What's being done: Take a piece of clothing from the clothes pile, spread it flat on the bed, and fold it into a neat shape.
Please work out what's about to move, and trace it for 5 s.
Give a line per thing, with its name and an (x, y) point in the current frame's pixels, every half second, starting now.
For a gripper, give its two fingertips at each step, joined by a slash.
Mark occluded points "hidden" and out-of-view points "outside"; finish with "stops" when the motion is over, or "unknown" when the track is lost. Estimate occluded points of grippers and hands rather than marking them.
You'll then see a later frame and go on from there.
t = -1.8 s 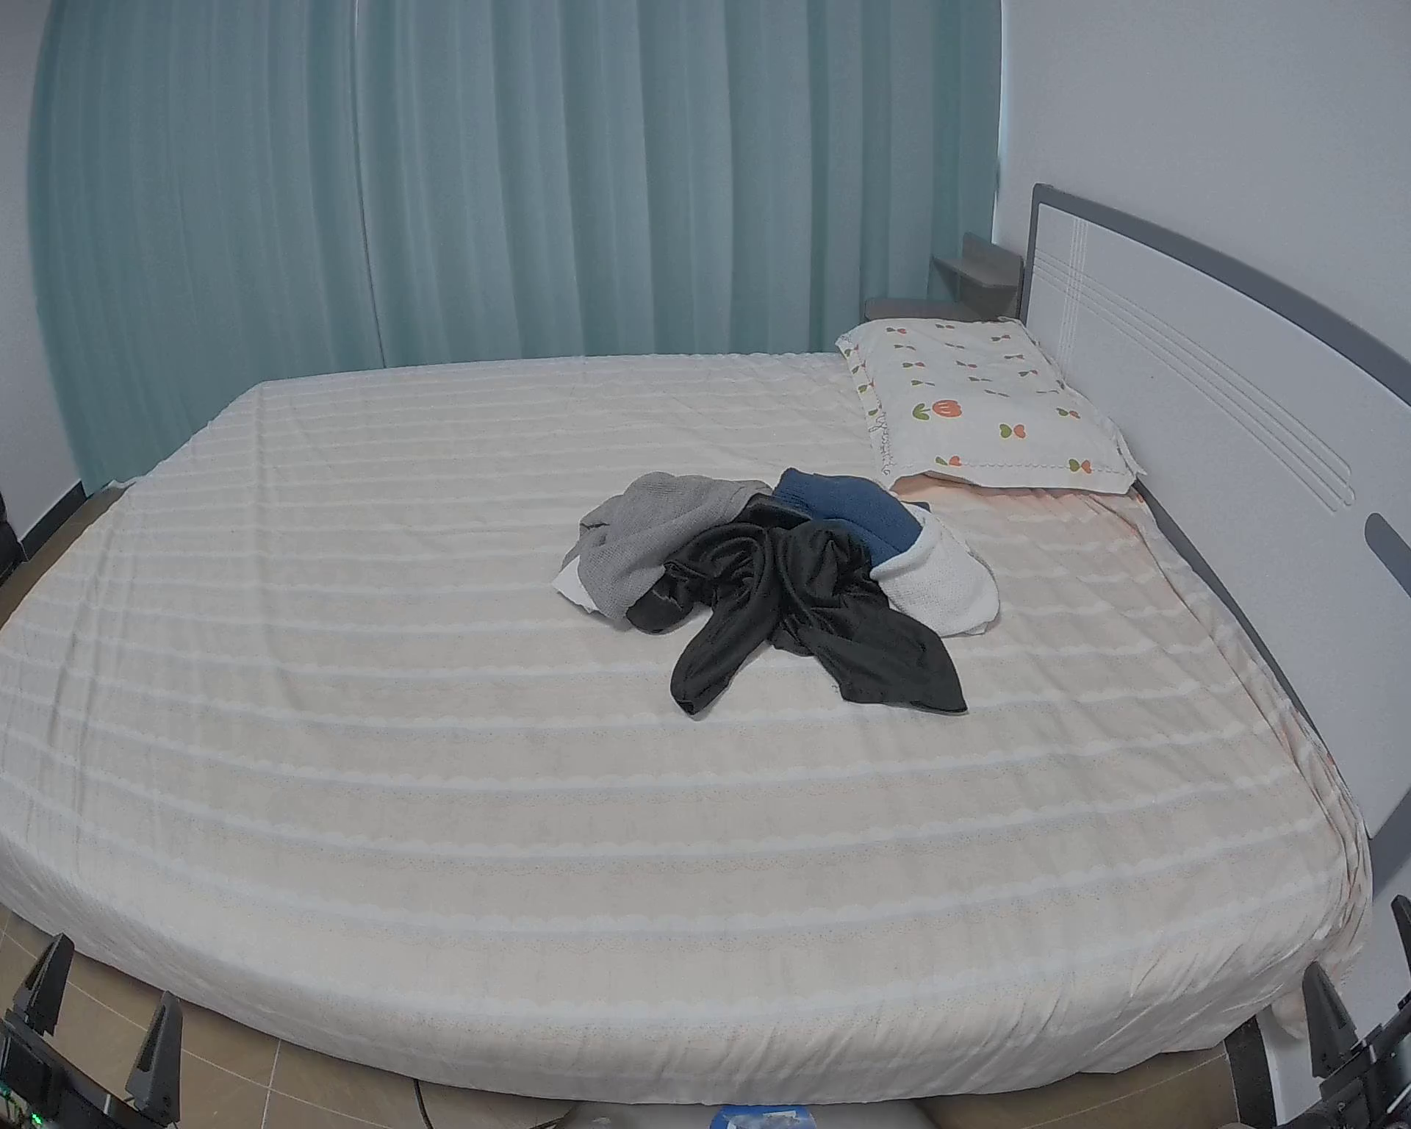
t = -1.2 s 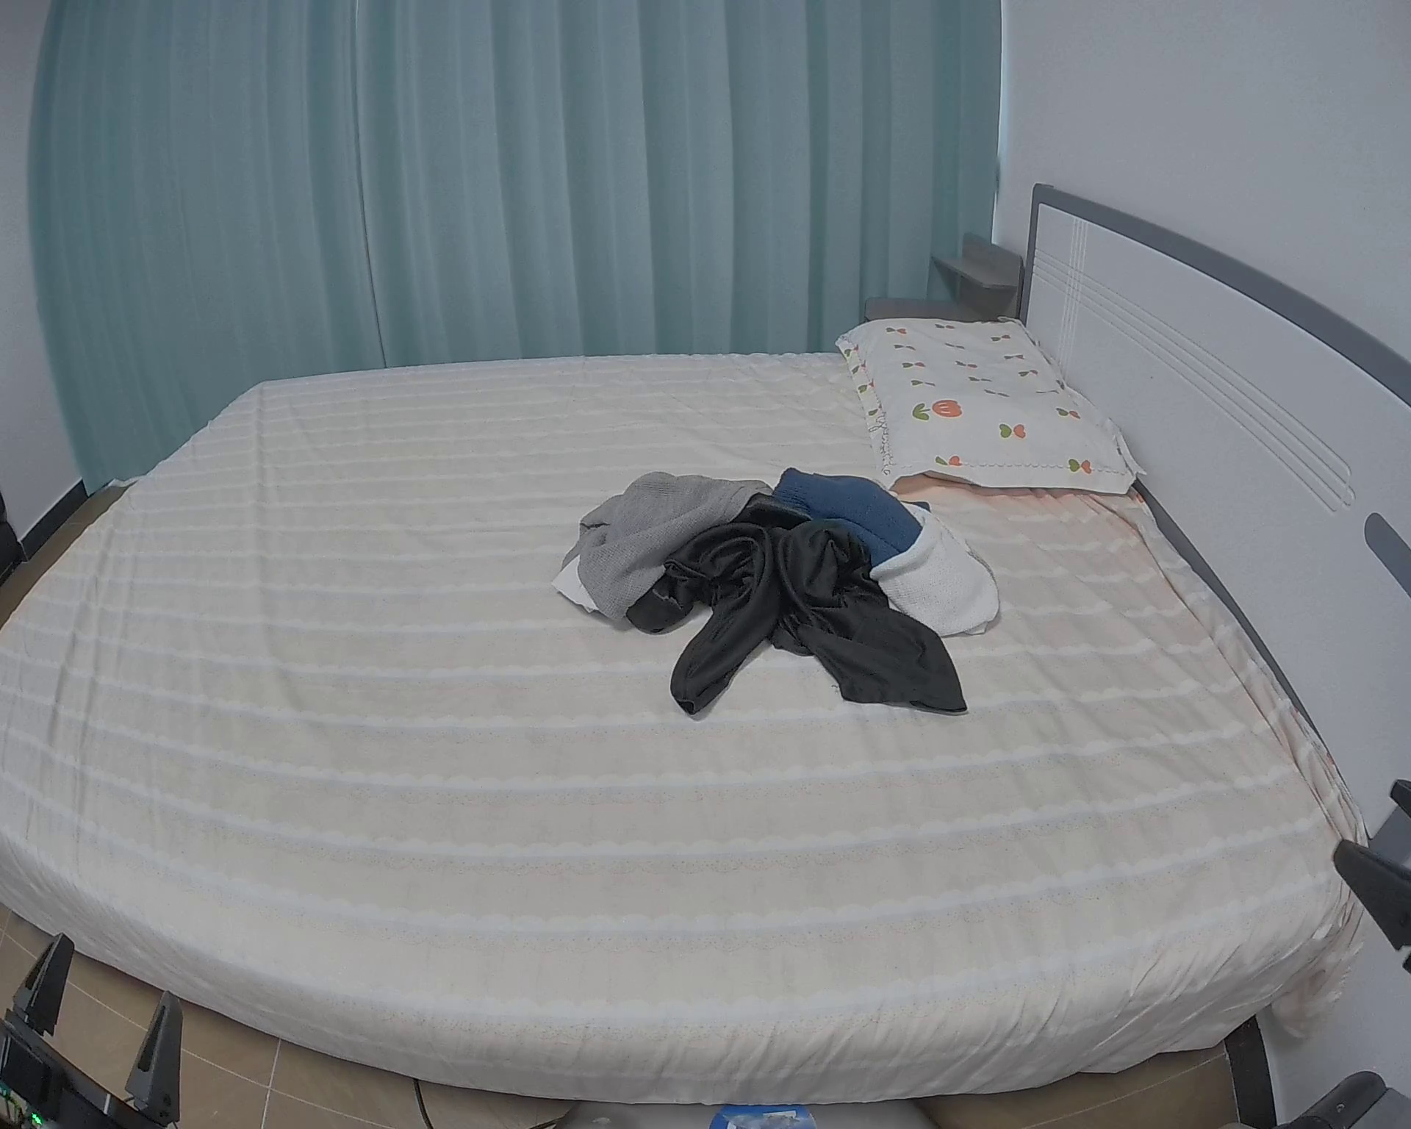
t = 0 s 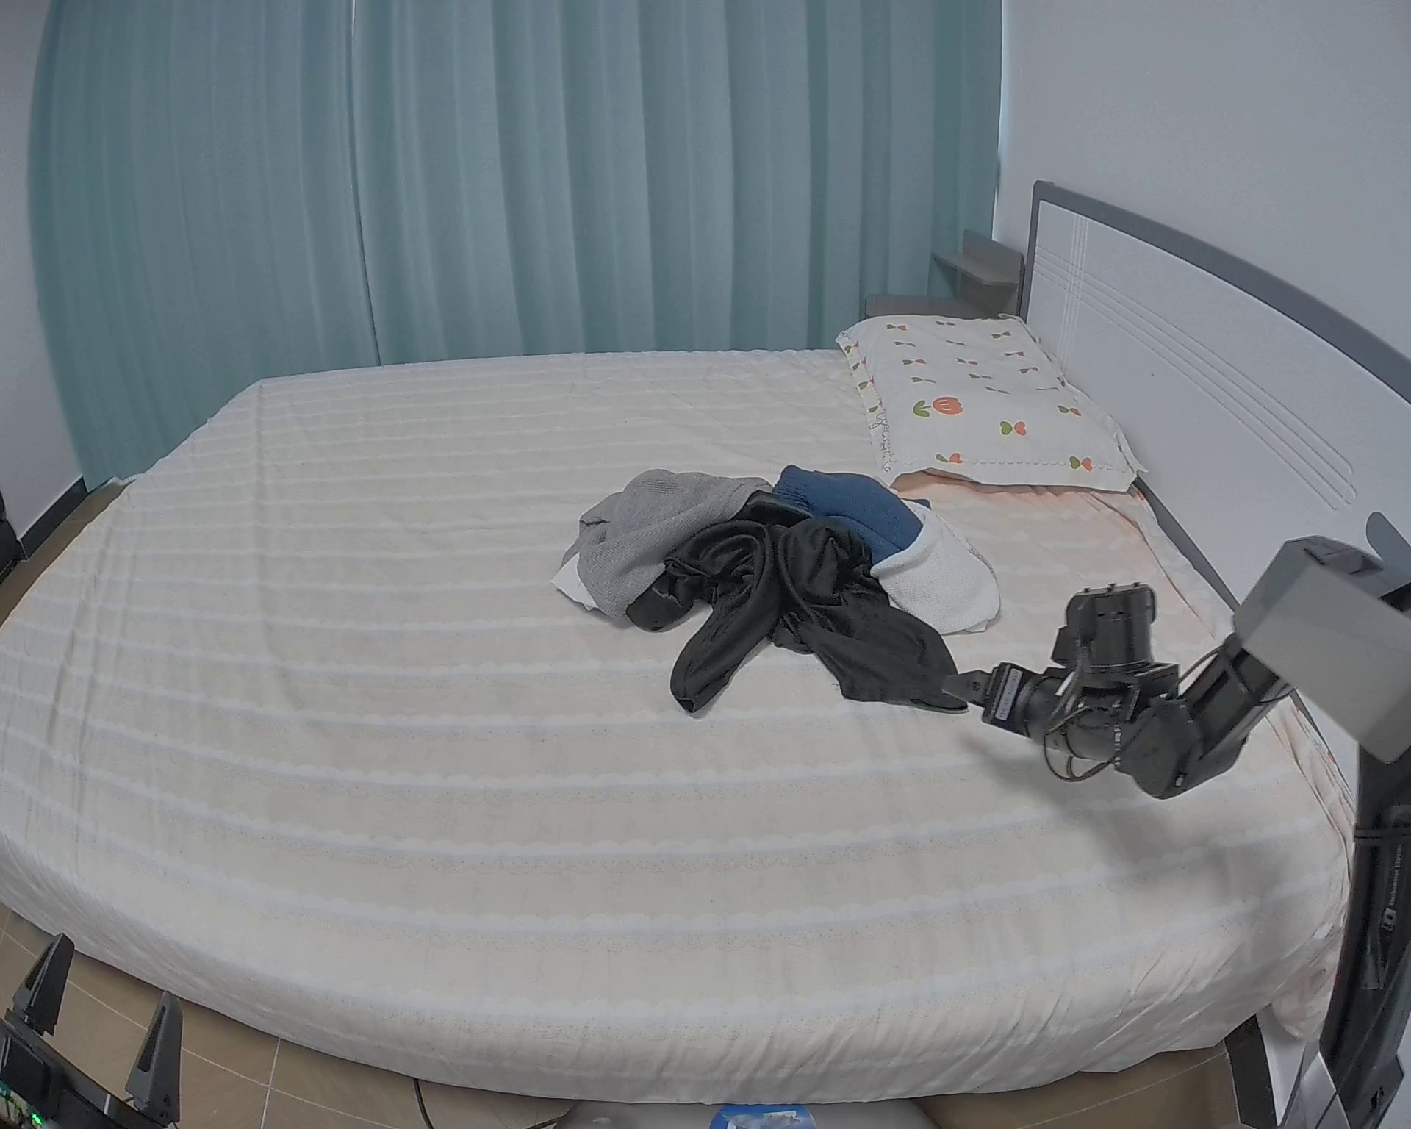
black T-shirt: (798, 609) (798, 609) (798, 609) (803, 605) (808, 601) (871, 630) (912, 626) (925, 605) (922, 597) stops
robot's left gripper: (71, 940)/(171, 997) (71, 940)/(171, 997) (71, 940)/(171, 997) (71, 940)/(171, 997) (71, 940)/(172, 997) (42, 913)/(136, 971) (70, 834)/(168, 899) (279, 793)/(387, 854) (514, 798)/(627, 834) (610, 775)/(713, 799) (661, 750)/(688, 755)
robot's right gripper: (941, 674)/(1017, 704) (909, 668)/(982, 700) (939, 677)/(943, 679) (934, 654)/(937, 657) (972, 555)/(974, 559) (1063, 422)/(1063, 428) (1079, 377)/(1078, 383) (1074, 241)/(1073, 249) (1056, 234)/(1055, 243) (1050, 217)/(1049, 226) (1056, 222)/(1055, 230)

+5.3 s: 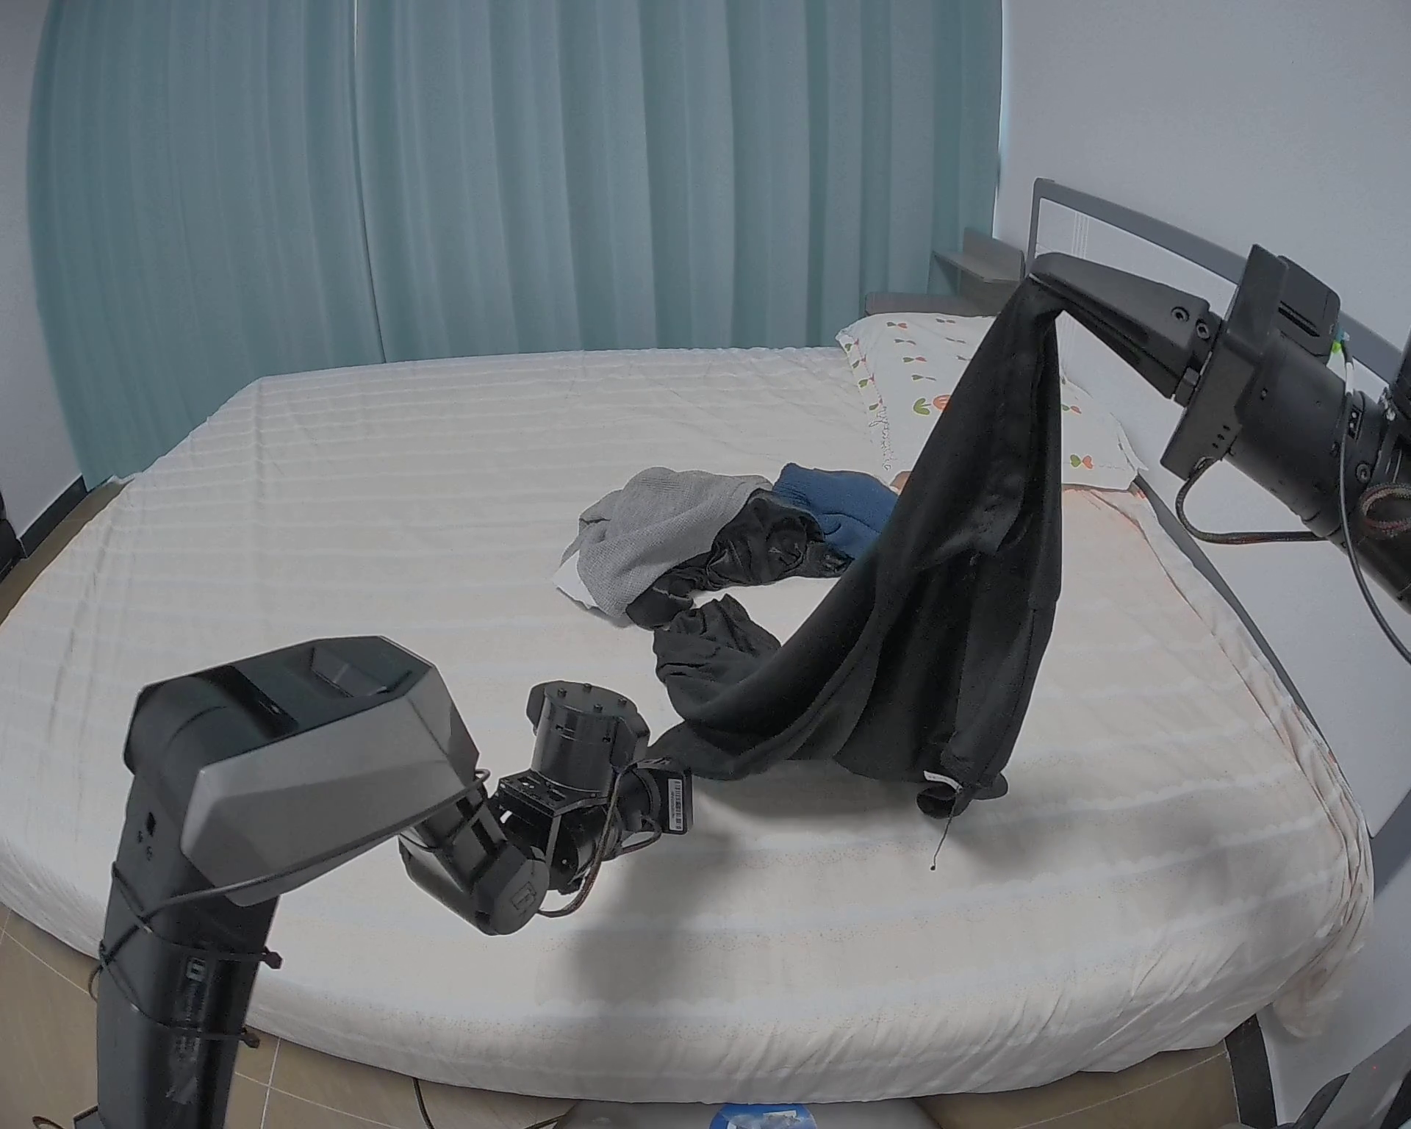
black T-shirt: (906, 613) (853, 673) (889, 594) (911, 545) (912, 539) (913, 534) (881, 609) (849, 682) (818, 720) (794, 765) (785, 739)
robot's left gripper: (655, 764)/(661, 764) (599, 610)/(606, 608) (597, 622)/(604, 620) (598, 771)/(709, 772) (631, 777)/(733, 787) (661, 759)/(753, 766) (690, 744)/(697, 743) (616, 532)/(622, 527) (544, 601)/(550, 596) (545, 758)/(550, 753) (539, 774)/(545, 769)
robot's right gripper: (1047, 256)/(1047, 263) (969, 298)/(972, 303) (1006, 185)/(1008, 191) (1041, 130)/(1043, 136) (1042, 126)/(1044, 133) (1038, 122)/(1040, 129) (1026, 171)/(1028, 177) (935, 362)/(938, 367) (963, 437)/(965, 442) (972, 539)/(974, 544) (957, 570)/(959, 575)

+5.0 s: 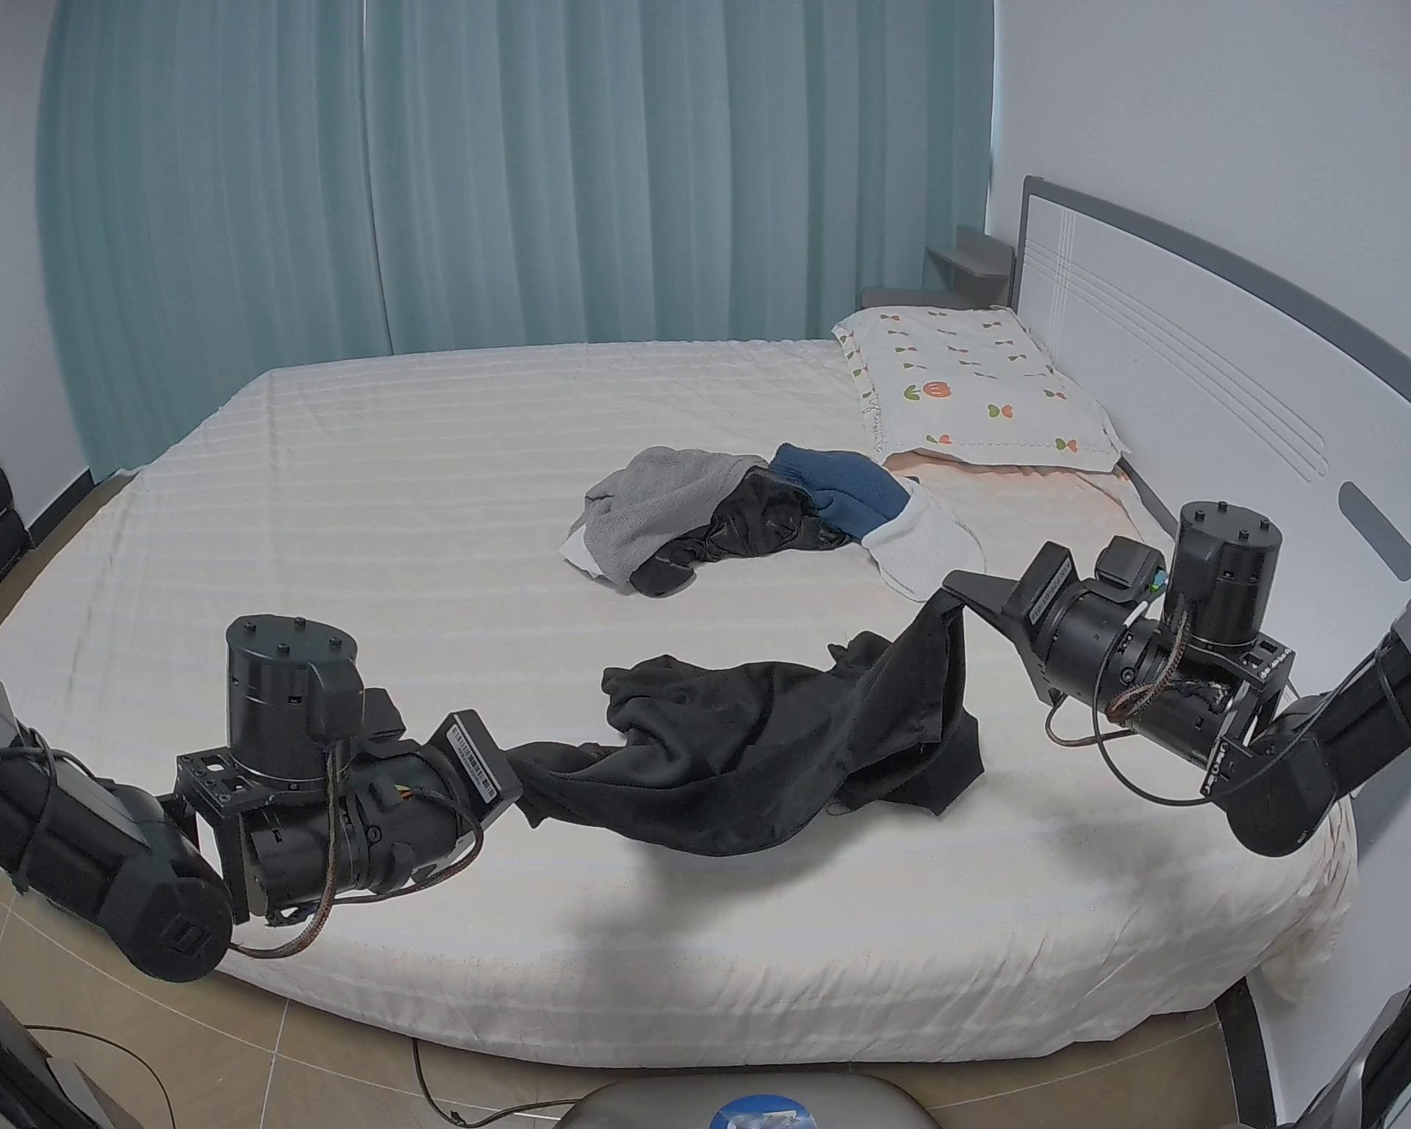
black T-shirt: (785, 739) (778, 732) (808, 723) (846, 720) (844, 726) (833, 734) (824, 738) (829, 745) (825, 737) (808, 696) (790, 666)
robot's left gripper: (539, 774)/(545, 769) (509, 731)/(514, 725) (481, 685)/(484, 679) (462, 660)/(466, 653) (442, 636)/(445, 629) (420, 615)/(423, 608) (405, 603)/(408, 596) (411, 612)/(414, 605) (414, 612)/(417, 605) (381, 576)/(384, 568) (301, 431)/(304, 422)
robot's right gripper: (957, 570)/(959, 575) (960, 571)/(963, 576) (990, 527)/(993, 532) (1001, 484)/(1004, 489) (1004, 486)/(1006, 490) (1005, 486)/(1008, 491) (1008, 482)/(1010, 487) (1003, 497)/(1005, 502) (997, 492)/(1000, 497) (1071, 398)/(1073, 404) (1172, 161)/(1174, 168)

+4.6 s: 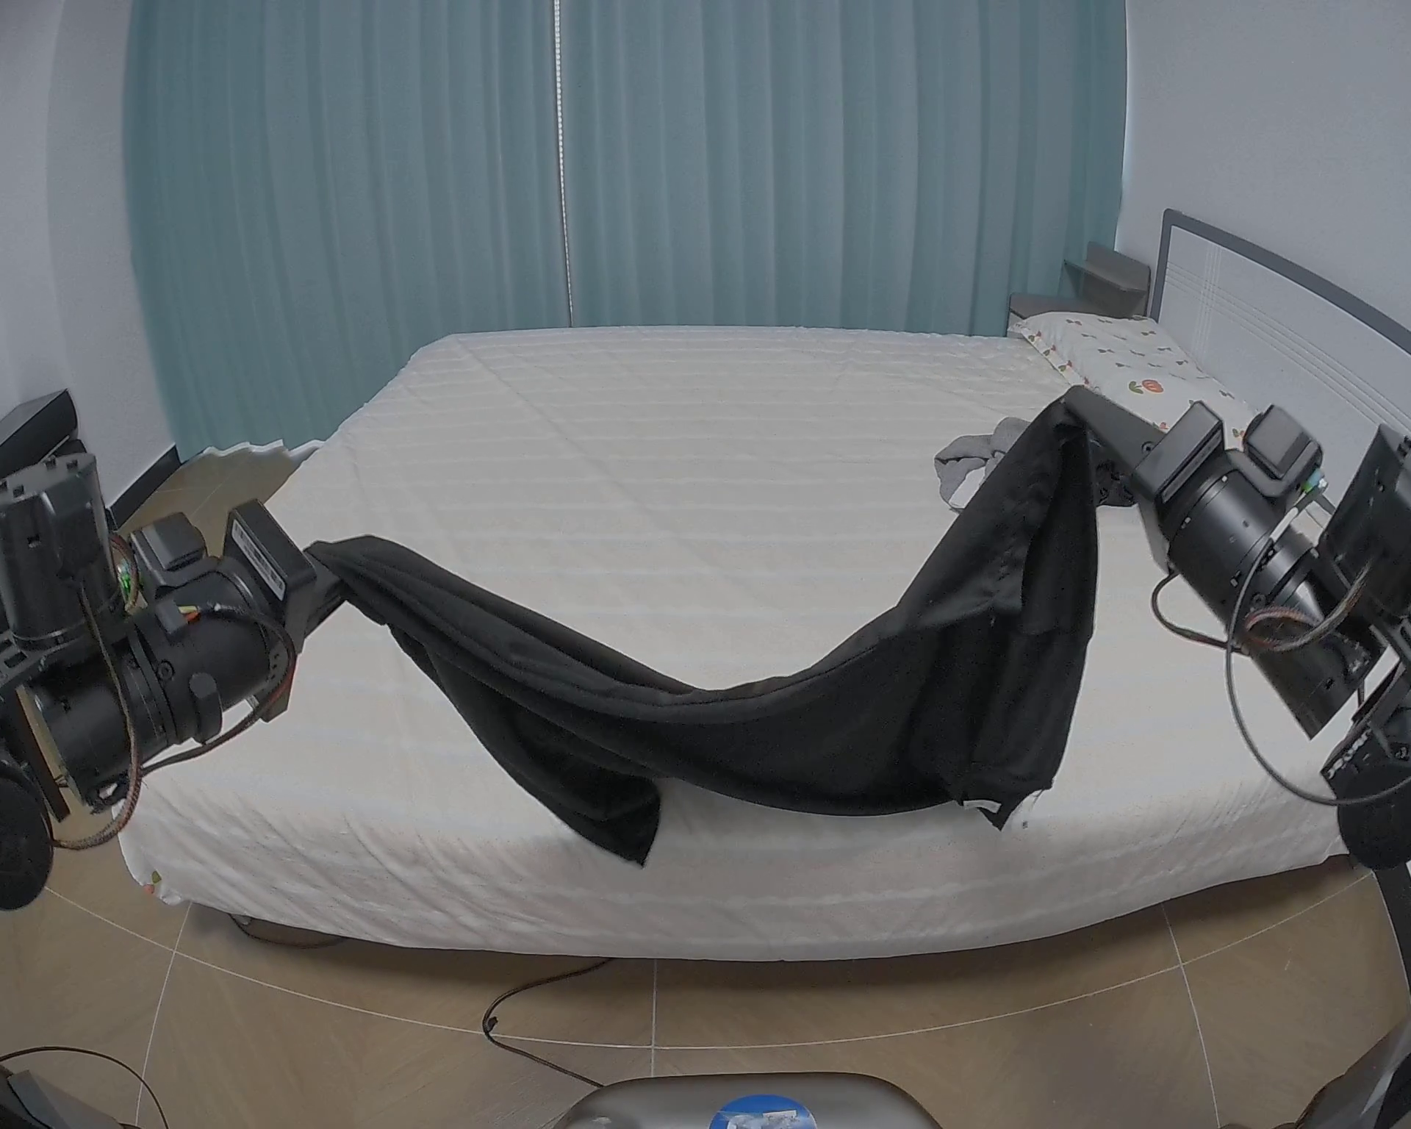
black T-shirt: (805, 688) (786, 660) (768, 632) (750, 604) (731, 697) (722, 774) (719, 794) (716, 800) stops
robot's left gripper: (366, 547)/(369, 539) (291, 395)/(294, 386) (325, 372)/(329, 363) (396, 432)/(399, 425) (448, 518)/(451, 512) (479, 599)/(482, 594) (453, 689)/(509, 619) (426, 722)/(477, 643) (410, 784)/(460, 702) (399, 790)/(435, 702) (382, 809)/(417, 721)
robot's right gripper: (1097, 365)/(1099, 370) (1182, 119)/(1184, 126) (1152, 101)/(1155, 108) (1071, 213)/(1074, 218) (1007, 346)/(1010, 350) (964, 498)/(968, 501) (944, 567)/(1002, 618) (980, 604)/(1025, 670) (985, 641)/(1015, 720) (983, 667)/(1021, 740) (975, 679)/(1015, 750)

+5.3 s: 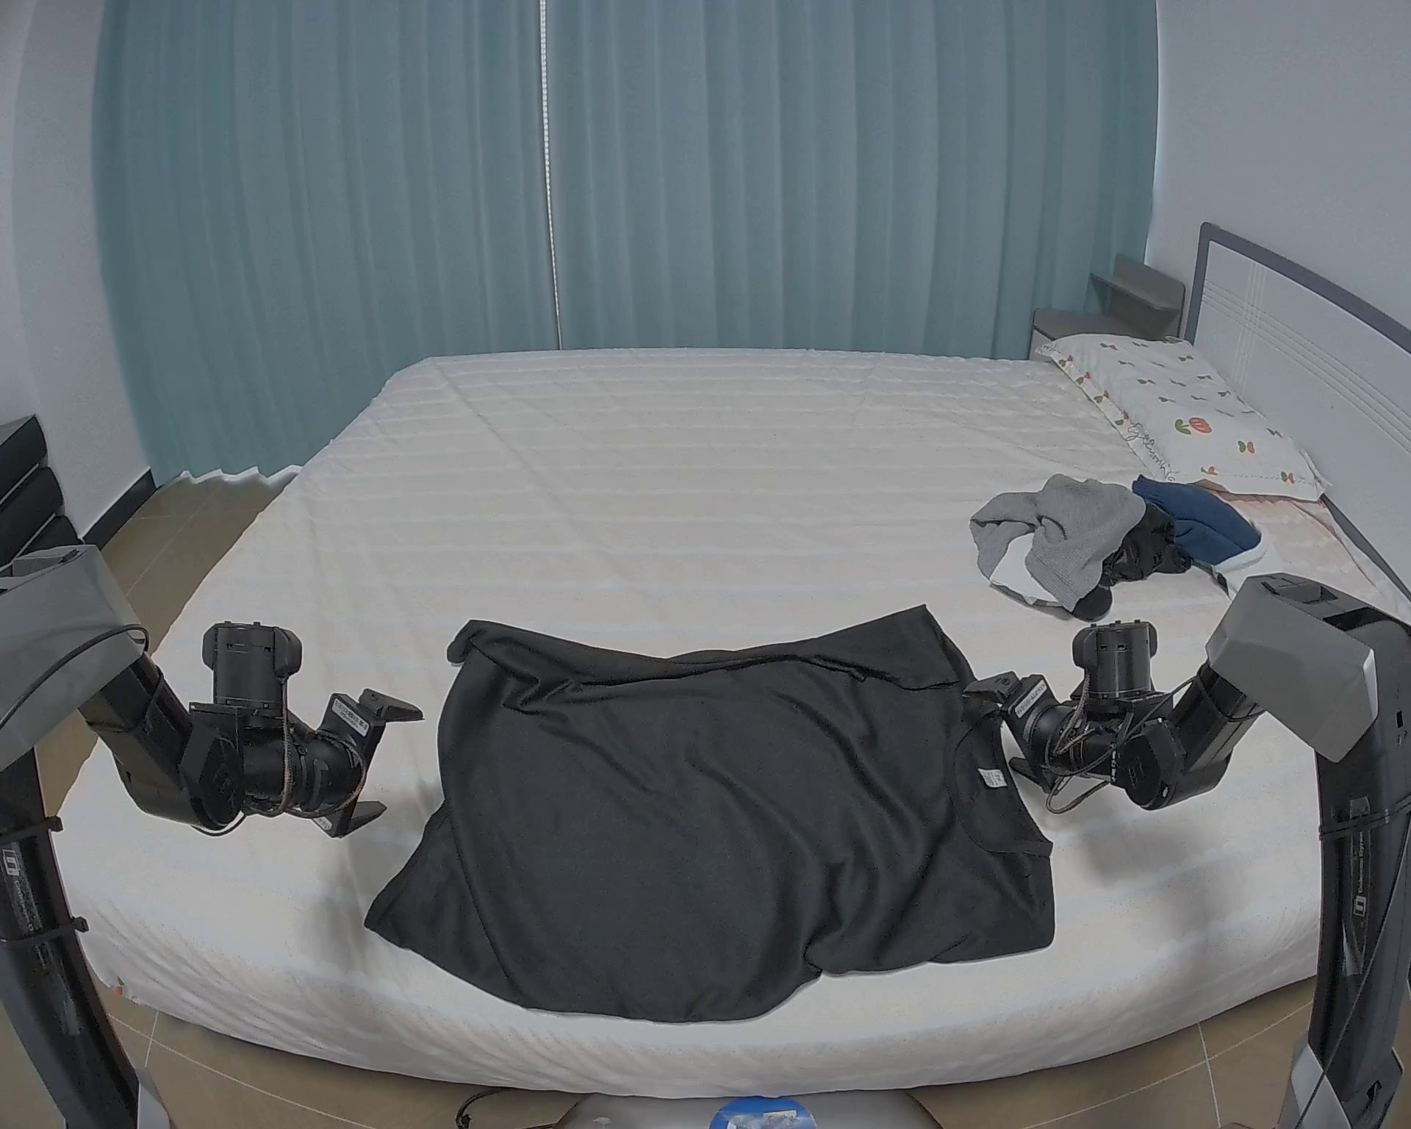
black T-shirt: (714, 812) (714, 851) (714, 851) (714, 851) (714, 851) (713, 840) (712, 836) (713, 820) (714, 793) stops
robot's left gripper: (382, 805)/(417, 716) (383, 795)/(418, 706) (398, 709)/(434, 626) (437, 704)/(481, 632) (465, 675)/(470, 668) (451, 631)/(454, 627) (456, 646)/(459, 641) (455, 651)/(457, 646) (452, 639)/(455, 635) (439, 595)/(442, 590) (423, 656)/(468, 594)
robot's right gripper: (972, 684)/(1012, 754) (972, 682)/(1011, 751) (970, 681)/(1009, 751) (968, 682)/(1007, 751) (970, 679)/(1008, 749) (965, 645)/(1004, 714) (952, 633)/(1012, 678) (937, 651)/(974, 674) (976, 596)/(979, 598) (994, 567)/(997, 569) (968, 583)/(1020, 627)

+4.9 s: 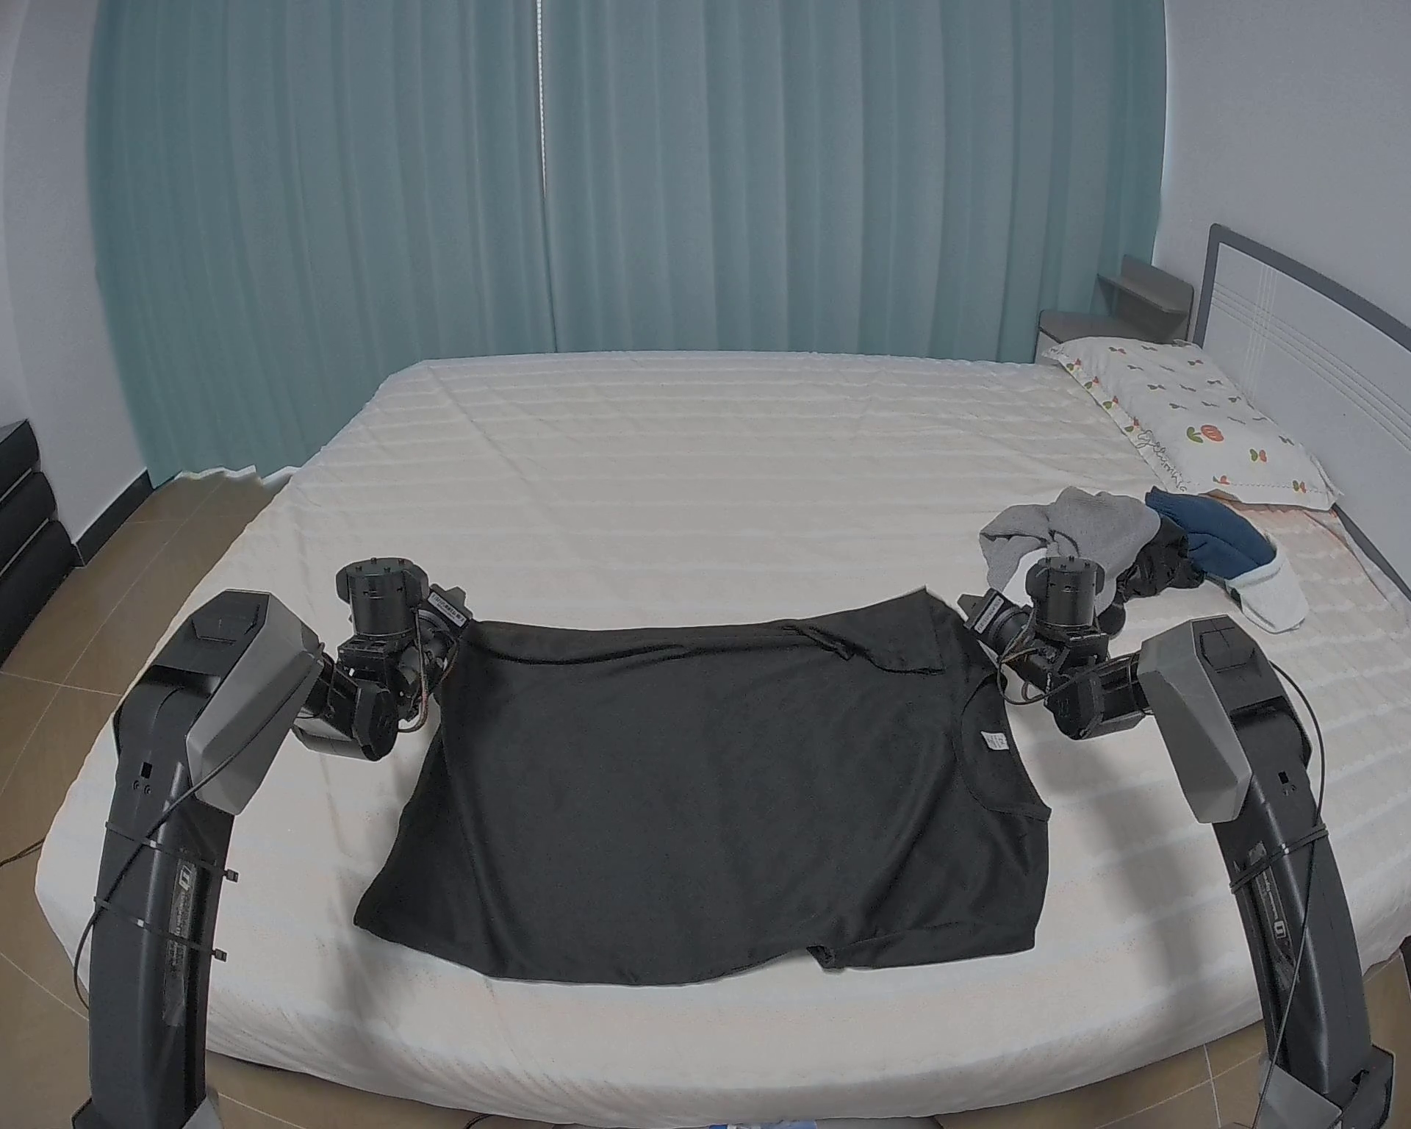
black T-shirt: (710, 794) (710, 794) (710, 781) (710, 759) (710, 736) stops
robot's left gripper: (428, 644)/(464, 594) (408, 671)/(456, 606) (381, 757)/(432, 681) (362, 884)/(410, 800) (372, 866)/(418, 788) (377, 873)/(427, 800) (391, 866)/(442, 802) (391, 857)/(394, 853) (358, 871)/(362, 868) (362, 848)/(365, 844) (360, 837)/(363, 833)
robot's right gripper: (966, 590)/(1008, 623) (980, 603)/(1035, 649) (982, 702)/(1042, 749) (979, 763)/(1036, 819) (974, 761)/(1032, 816) (974, 758)/(1032, 812) (970, 760)/(1029, 814) (970, 769)/(1029, 822) (985, 780)/(1044, 831) (986, 789)/(1045, 836) (1005, 798)/(1009, 800)

